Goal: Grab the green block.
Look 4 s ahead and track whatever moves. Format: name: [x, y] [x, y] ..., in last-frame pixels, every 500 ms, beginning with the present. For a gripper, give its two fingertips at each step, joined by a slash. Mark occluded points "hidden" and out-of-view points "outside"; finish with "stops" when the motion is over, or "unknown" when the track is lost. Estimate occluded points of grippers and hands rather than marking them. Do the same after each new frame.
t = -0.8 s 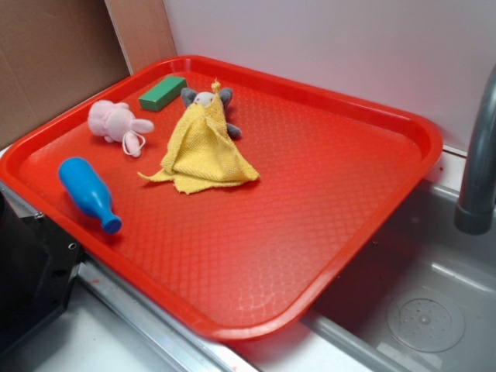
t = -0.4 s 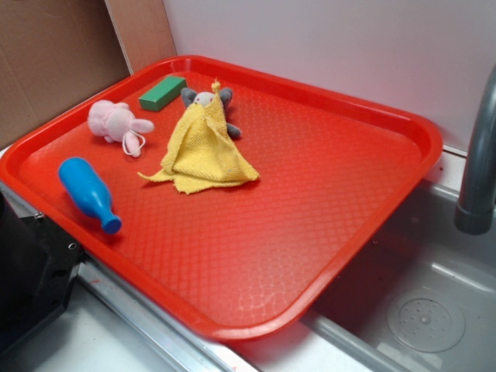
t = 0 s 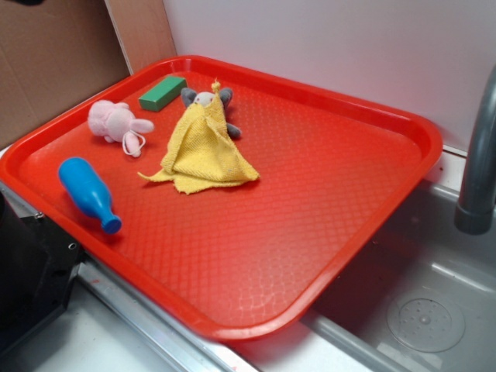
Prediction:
green block: [163, 93] [163, 93] [163, 93] [163, 93] [163, 93] [162, 93] [162, 92] [137, 67] [113, 42]
robot's right gripper: outside [43, 15]/[88, 24] [78, 44]/[122, 51] [102, 72]/[145, 82] [123, 91]/[163, 100] [138, 96]/[176, 105] [147, 97]/[174, 104] [124, 64]/[152, 72] [109, 32]/[140, 39]

